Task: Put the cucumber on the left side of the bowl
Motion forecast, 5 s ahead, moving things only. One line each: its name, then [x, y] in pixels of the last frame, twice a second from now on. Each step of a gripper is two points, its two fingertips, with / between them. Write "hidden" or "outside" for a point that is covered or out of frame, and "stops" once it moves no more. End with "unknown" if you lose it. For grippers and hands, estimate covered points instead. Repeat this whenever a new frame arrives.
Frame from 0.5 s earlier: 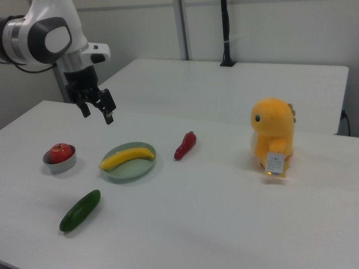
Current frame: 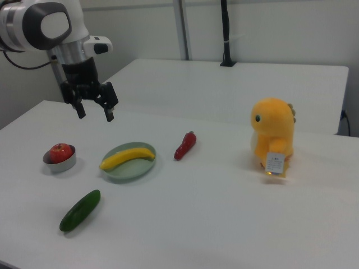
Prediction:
green cucumber: [81, 211] [81, 211] [81, 211] [81, 211] [81, 211] [81, 209] [84, 194] [87, 179] [77, 168] [58, 159] [39, 151]
gripper: [111, 120]/[85, 118] [108, 124]/[82, 121] [102, 136]/[77, 131] [92, 163]/[69, 157] [87, 190]/[65, 184] [91, 209]/[70, 202] [92, 217]/[76, 212] [93, 206]/[82, 203] [94, 148]/[84, 143] [61, 133]/[52, 128] [35, 151]/[26, 147]

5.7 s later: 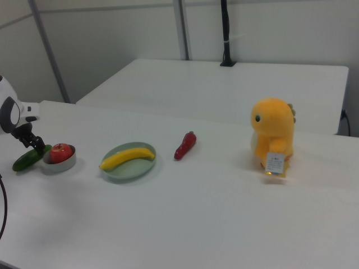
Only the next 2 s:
gripper: [42, 154]/[30, 147] [44, 131]/[26, 122] [59, 111]/[36, 109] [97, 119]/[76, 113] [103, 124]/[83, 118]

